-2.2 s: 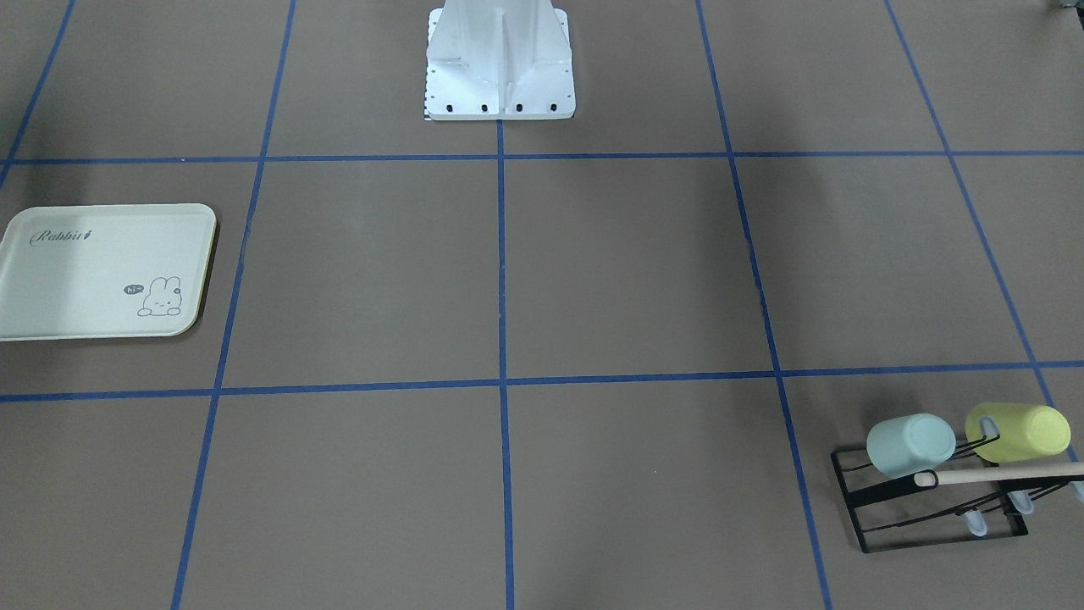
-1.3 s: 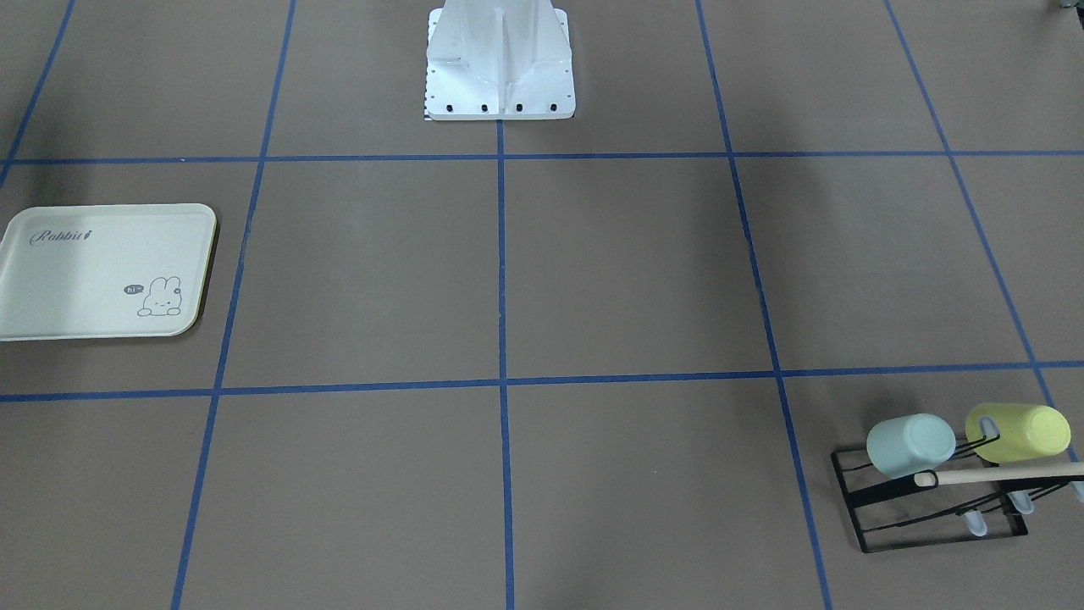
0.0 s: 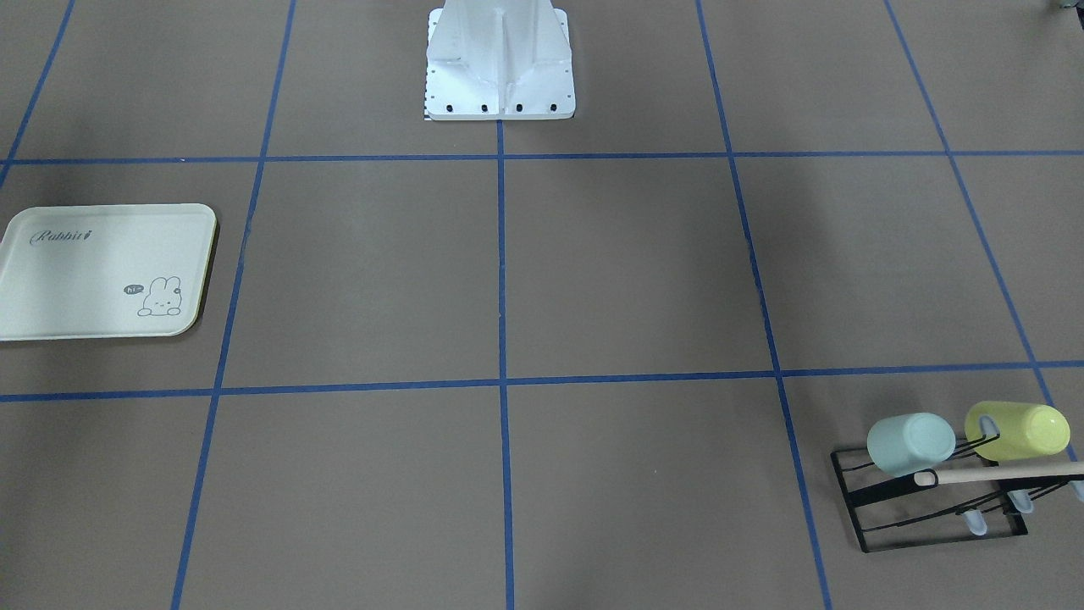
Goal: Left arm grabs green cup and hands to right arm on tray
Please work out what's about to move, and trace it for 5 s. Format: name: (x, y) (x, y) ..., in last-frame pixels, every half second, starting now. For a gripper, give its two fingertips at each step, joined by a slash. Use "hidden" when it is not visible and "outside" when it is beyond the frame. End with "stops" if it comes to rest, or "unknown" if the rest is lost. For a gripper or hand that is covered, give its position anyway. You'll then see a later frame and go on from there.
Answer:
robot's left gripper: outside outside outside/(997, 414) (989, 465)/(903, 458) (976, 455)/(893, 450) (968, 445)/(888, 440) (952, 441)/(874, 435) (948, 440)/(871, 434) (949, 440)/(872, 434) (944, 441)/(877, 435) (940, 440)/(885, 435)

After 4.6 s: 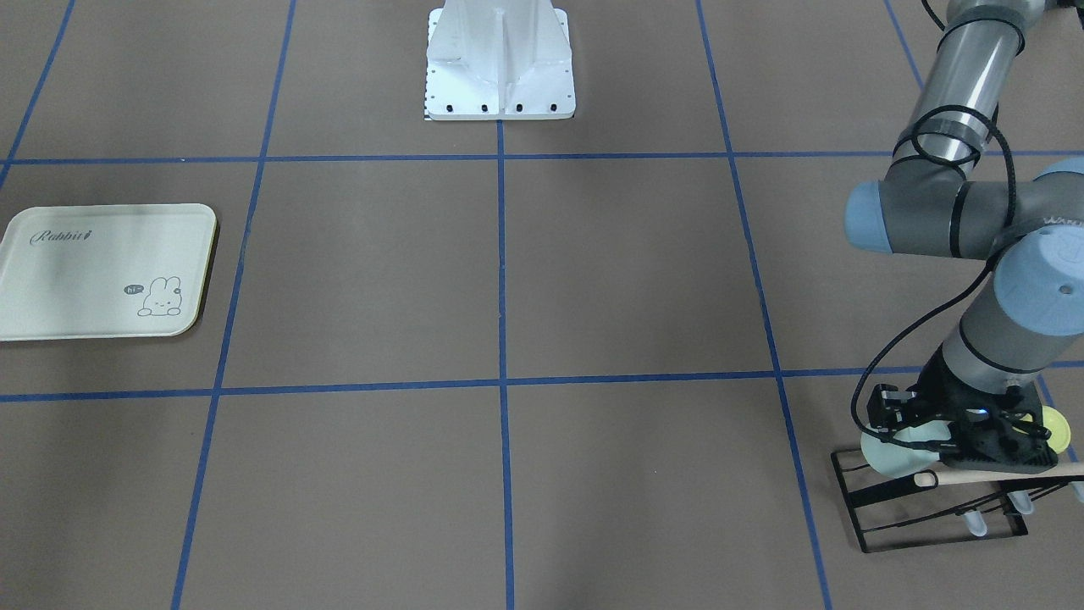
mint green cup: (906, 446) (911, 444) (922, 411) (935, 373) (922, 347) (842, 333) (715, 272) (630, 206) (583, 155) (553, 111) (522, 67)
robot's left gripper: (942, 441)/(879, 435) (942, 439)/(886, 435) (956, 409)/(898, 404) (983, 343)/(920, 340) (965, 336)/(907, 337) (877, 321)/(831, 321) (736, 259)/(702, 249) (645, 199)/(615, 182) (611, 144)/(587, 124) (579, 98)/(560, 79) (549, 69)/(528, 50)
robot's right gripper: outside outside outside outside outside (32, 325)/outside (176, 299)/(135, 314) (275, 205)/(252, 246) (359, 102)/(360, 160) (413, 20)/(429, 85) outside/(449, 60)

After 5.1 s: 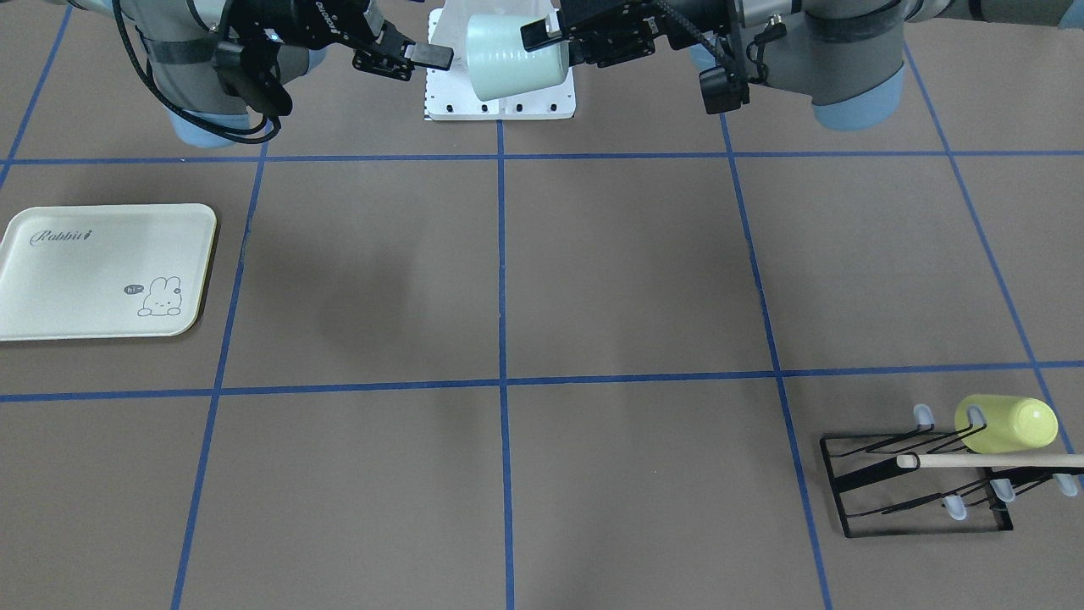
mint green cup: (515, 56) (508, 47) (501, 39) (499, 35) (498, 33) (497, 30) (496, 28) (496, 25) (482, 42) (461, 69) (421, 180)
robot's left gripper: (542, 60)/(521, 40) (530, 42)/(509, 21) (528, 42)/(507, 22) (526, 41)/(504, 22) (525, 38)/(503, 18) (523, 32)/(502, 11) (523, 32)/(501, 10) (523, 31)/(501, 9) (538, 31)/outside (547, 39)/outside (566, 77)/(537, 41)
robot's right gripper: outside/(451, 58) outside/(456, 55) outside/(466, 47) outside/(473, 27) outside/(476, 19) outside/(478, 19) outside/(481, 14) outside/(481, 6) outside/(480, 0) (454, 31)/(454, 33) (415, 172)/(414, 173)

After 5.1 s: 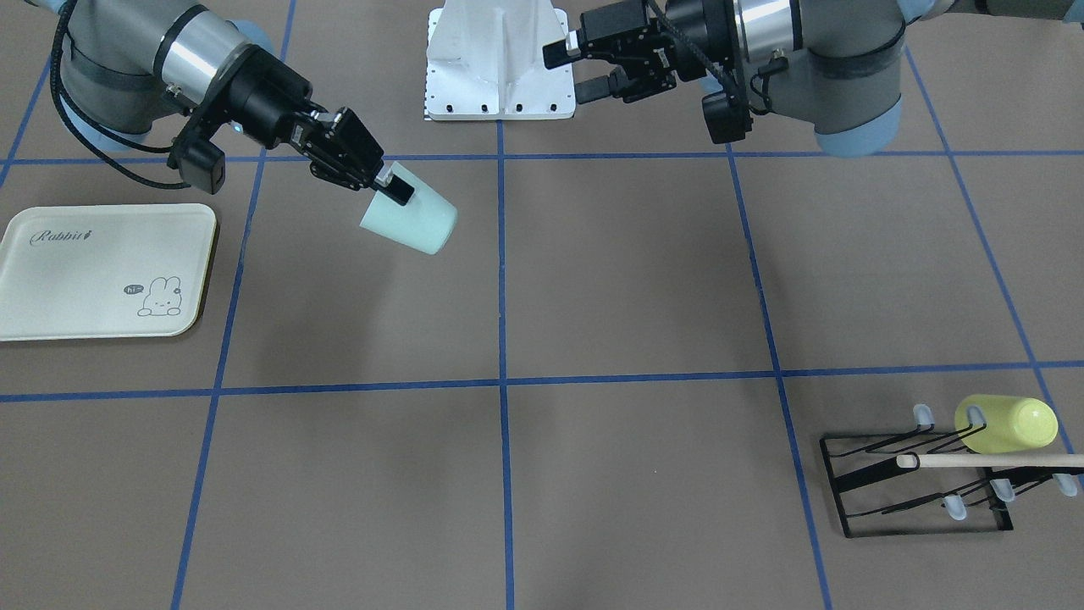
mint green cup: (410, 212) (321, 253) (242, 263) (173, 244) (104, 226) (75, 233) (73, 256) stops
robot's left gripper: (575, 101)/(546, 66) (642, 191)/(607, 161) (746, 262)/(699, 237) (887, 298)/(828, 275) (1036, 299)/(966, 272) outside outside outside outside outside outside
robot's right gripper: (408, 202)/(407, 203) (345, 261)/(343, 261) (259, 264)/(257, 264) (189, 228)/(187, 227) (125, 206)/(122, 206) (97, 237)/(94, 237) (97, 255)/(88, 256) (110, 240)/(49, 245) (42, 230)/outside outside outside

